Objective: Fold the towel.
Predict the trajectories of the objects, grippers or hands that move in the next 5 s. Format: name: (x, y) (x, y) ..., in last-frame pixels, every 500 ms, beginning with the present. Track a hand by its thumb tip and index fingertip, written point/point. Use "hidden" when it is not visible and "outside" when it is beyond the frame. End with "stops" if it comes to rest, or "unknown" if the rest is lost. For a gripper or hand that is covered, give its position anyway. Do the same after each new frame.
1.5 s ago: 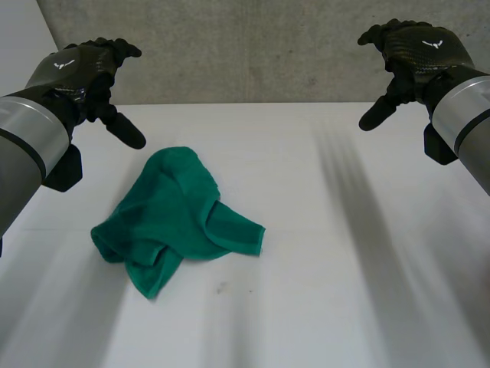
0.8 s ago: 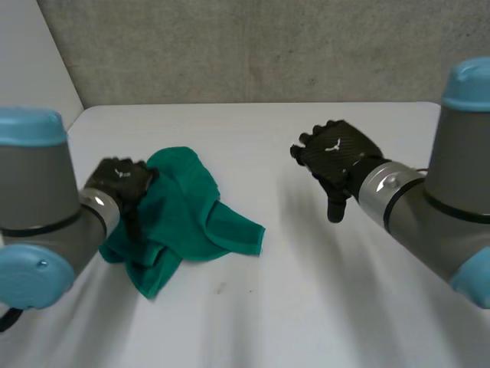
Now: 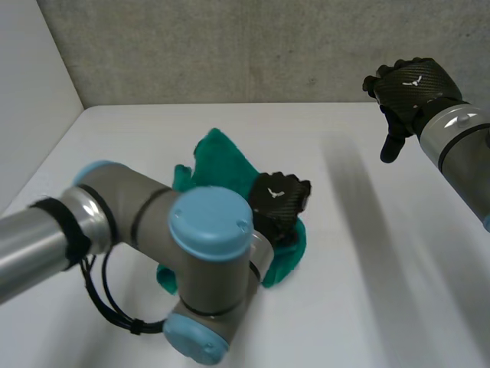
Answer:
green towel: (228, 216) (229, 217) (229, 219) (243, 212) (371, 199) (341, 187) (324, 188) (318, 195) (319, 206) (321, 218) (316, 211)
left robot hand: (293, 241)/(308, 186) (246, 245)/(257, 197) (198, 249)/(207, 208) (158, 195)/(167, 173) (190, 215)/(198, 163) (273, 268)/(278, 216) (298, 241)/(294, 202) (313, 240)/(303, 198) (321, 257)/(307, 202) (329, 273)/(311, 206) (290, 241)/(278, 189)
right robot hand: (387, 159)/(367, 87) (354, 194)/(337, 140) (321, 229)/(308, 193) (313, 202)/(306, 179) (369, 138)/(354, 118) (329, 112)/(319, 88) (307, 117)/(297, 93) (304, 125)/(295, 102) (314, 136)/(306, 113) (324, 147)/(317, 124) (329, 146)/(323, 123)

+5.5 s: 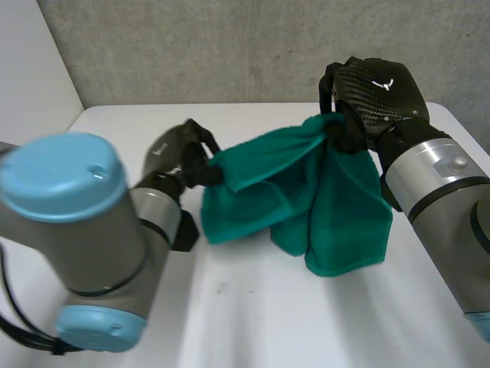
green towel: (306, 192) (271, 214) (262, 226) (272, 231) (281, 237) (267, 148) (251, 104) (242, 162) (238, 194) (240, 190) (242, 186)
left robot hand: (219, 177)/(220, 158) (181, 194)/(184, 175) (163, 206)/(168, 188) (160, 214)/(165, 198) (156, 222)/(163, 208) (140, 158)/(147, 143) (129, 145)/(137, 120) (131, 237)/(141, 189) (128, 280)/(139, 225) (118, 250)/(127, 210) (108, 221)/(114, 195)
right robot hand: (332, 136)/(326, 113) (345, 184)/(333, 130) (360, 204)/(344, 148) (377, 207)/(358, 166) (395, 209)/(371, 183) (402, 142)/(382, 120) (398, 118)/(383, 95) (383, 184)/(369, 157) (376, 222)/(361, 194) (379, 220)/(364, 191) (383, 218)/(367, 189)

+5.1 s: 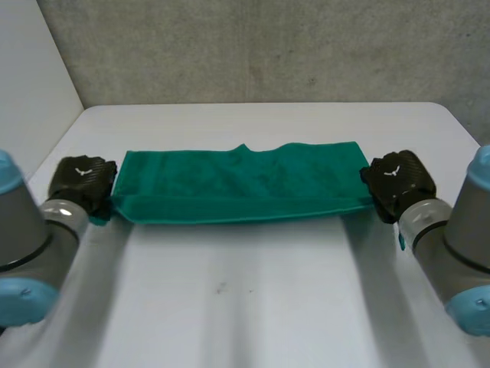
green towel: (243, 185) (254, 172) (265, 159) (243, 72) (253, 176) (263, 198) (273, 219) (271, 205) (271, 205) (295, 208) (316, 214)
left robot hand: (106, 215)/(112, 192) (112, 173)/(118, 151) (118, 131)/(124, 110) (83, 90)/(87, 68) (101, 179)/(106, 156) (104, 196)/(113, 172) (107, 212)/(119, 189) (139, 182)/(147, 136) (145, 197)/(155, 135) (141, 227)/(150, 160) (140, 228)/(149, 159)
right robot hand: (384, 218)/(367, 189) (390, 163)/(377, 138) (397, 109)/(386, 87) (408, 93)/(398, 68) (387, 208)/(385, 184) (415, 210)/(402, 184) (443, 212)/(420, 185) (407, 184)/(387, 143) (411, 191)/(398, 140) (441, 220)/(432, 179) (417, 211)/(412, 183)

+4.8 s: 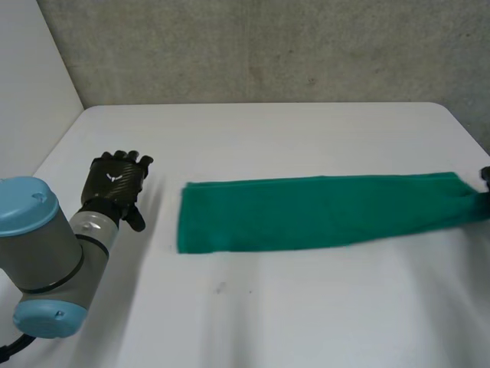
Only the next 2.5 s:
green towel: (331, 212) (295, 216) (273, 218) (268, 218) (254, 220) (243, 221)
left robot hand: (140, 228)/(149, 159) (139, 228)/(148, 159) (140, 229)/(150, 160) (157, 232)/(167, 164) (194, 238)/(203, 173) (223, 242)/(231, 180)
right robot hand: (484, 209)/(483, 177) (316, 216)/(306, 191) (273, 230)/(257, 206) (345, 241)/(329, 208) (306, 236)/(288, 188) (276, 231)/(256, 173)

